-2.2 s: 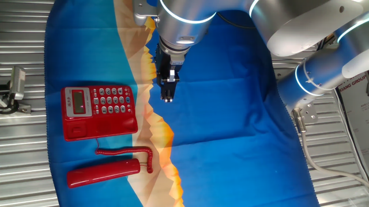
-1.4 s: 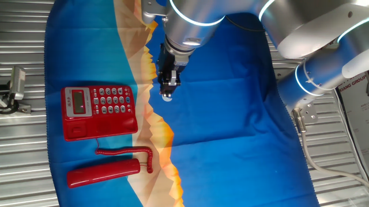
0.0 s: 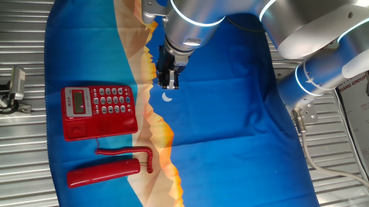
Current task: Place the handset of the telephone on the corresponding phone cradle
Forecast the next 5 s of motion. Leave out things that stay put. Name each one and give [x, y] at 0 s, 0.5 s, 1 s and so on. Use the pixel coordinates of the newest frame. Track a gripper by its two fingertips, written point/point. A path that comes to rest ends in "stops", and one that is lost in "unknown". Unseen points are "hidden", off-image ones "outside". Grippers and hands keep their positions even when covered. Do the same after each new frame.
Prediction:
gripper: [161, 82]/[161, 82] [160, 82]/[160, 82] [161, 83]/[161, 83] [156, 87]/[156, 87] [152, 95]/[152, 95] [147, 101]/[147, 101] [145, 105]/[145, 105] [140, 115]/[140, 115] [136, 121]/[136, 121] [133, 127]/[133, 127] [135, 129]/[135, 129]

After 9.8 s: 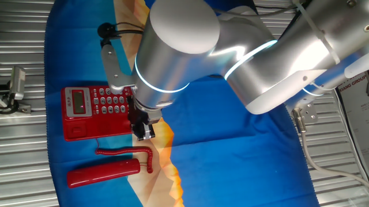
gripper: [134, 128]/[134, 128] [134, 128]/[134, 128] [134, 128]/[134, 128] [134, 128]/[134, 128] [133, 128]/[133, 128] [131, 132]/[131, 132] [125, 138]/[125, 138] [124, 141]/[123, 140] [122, 150]/[119, 140] [121, 159]/[116, 139] [114, 162]/[109, 142]

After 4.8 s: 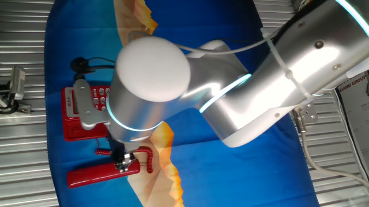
gripper: [118, 161]/[112, 141] [111, 164]/[107, 143] [105, 167]/[103, 146] [102, 172]/[100, 151] [102, 174]/[100, 153] [100, 177]/[98, 153] [100, 181]/[97, 153] [99, 183]/[97, 155] [99, 184]/[97, 157] [100, 183]/[98, 158] [100, 181]/[98, 161]

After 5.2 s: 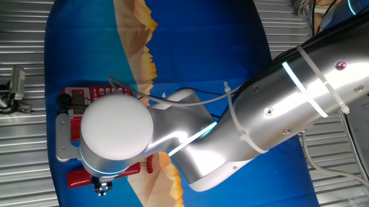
red telephone handset: [104, 175] [104, 175] [104, 175] [104, 174] [104, 174] [104, 174] [105, 173] [106, 173] [108, 171] [108, 171] [109, 167]
gripper: [100, 181]/[99, 161] [100, 181]/[98, 161] [100, 181]/[99, 161] [100, 179]/[99, 163] [100, 179]/[99, 164] [100, 179]/[99, 164] [100, 179]/[99, 163] [101, 178]/[101, 162] [104, 176]/[103, 160] [105, 176]/[104, 159] [105, 173]/[104, 157]

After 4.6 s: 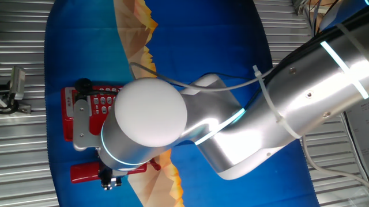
red telephone handset: [109, 170] [108, 166] [108, 162] [107, 157] [107, 152] [106, 147] [106, 142] [105, 138] [104, 136] [103, 133] [103, 130]
gripper: [105, 175]/[104, 159] [106, 171]/[105, 155] [104, 167]/[103, 151] [104, 163]/[102, 147] [104, 158]/[102, 142] [103, 151]/[101, 135] [102, 148]/[100, 132] [102, 144]/[100, 129] [101, 141]/[98, 126] [100, 137]/[98, 122] [100, 135]/[98, 120]

